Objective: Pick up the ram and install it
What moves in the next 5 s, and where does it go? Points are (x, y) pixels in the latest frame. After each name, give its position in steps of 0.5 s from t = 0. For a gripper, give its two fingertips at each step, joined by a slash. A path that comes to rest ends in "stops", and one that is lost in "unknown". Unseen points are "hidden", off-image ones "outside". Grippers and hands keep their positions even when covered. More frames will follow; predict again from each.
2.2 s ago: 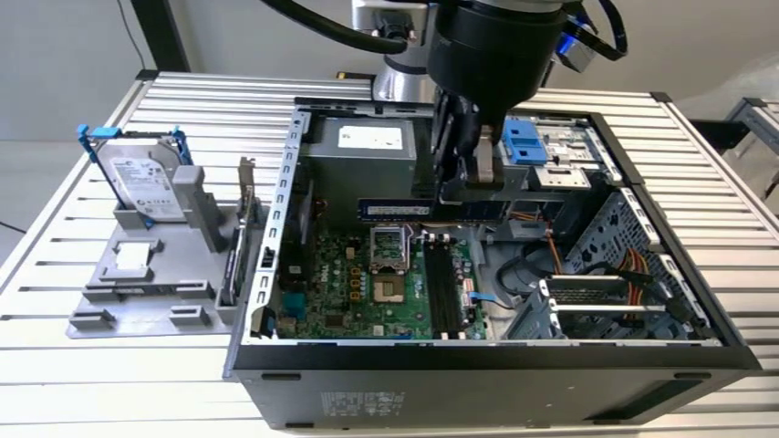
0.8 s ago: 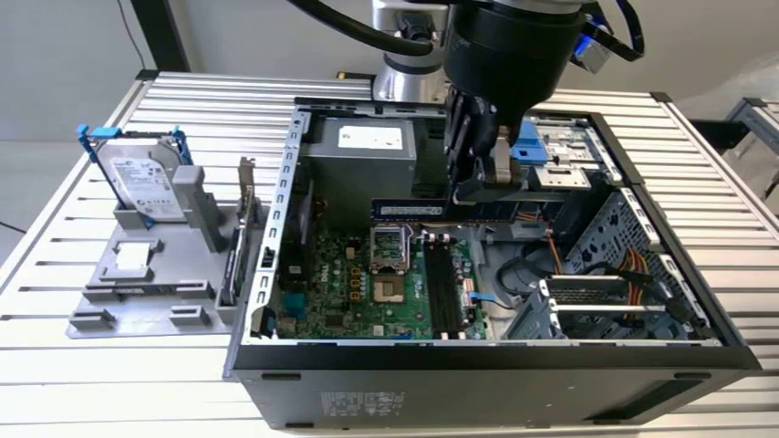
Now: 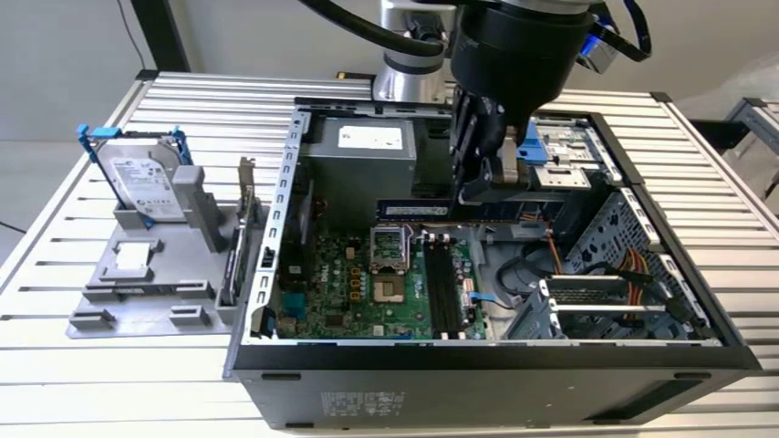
robot gripper: (465, 203)/(461, 197) (467, 203)/(463, 197) (469, 203)/(465, 197) (470, 203)/(467, 197) (472, 204)/(468, 198) (474, 204)/(470, 198) (477, 204)/(473, 198) stops

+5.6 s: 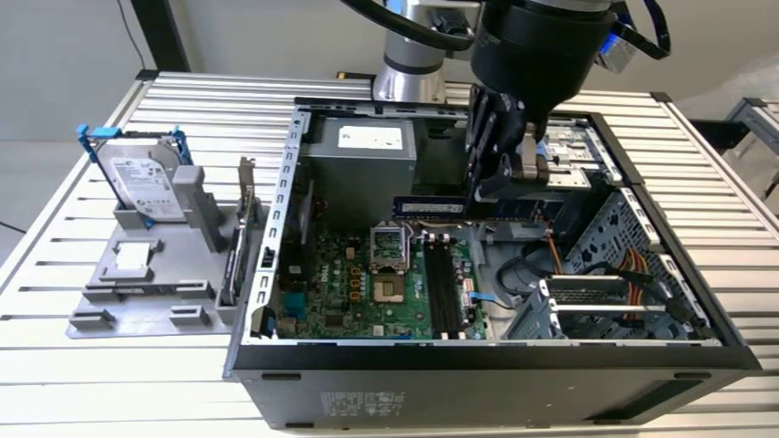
RAM stick: (466, 208) (466, 205) (465, 202) (464, 199) (462, 195) (462, 192) (461, 189) (460, 186) stops
robot gripper: (481, 201)/(476, 195) (480, 198)/(476, 192) (480, 195)/(475, 189) (478, 191)/(474, 185) (477, 187)/(473, 182) (476, 183)/(472, 178) (475, 181)/(472, 175) (475, 178)/(471, 172) stops

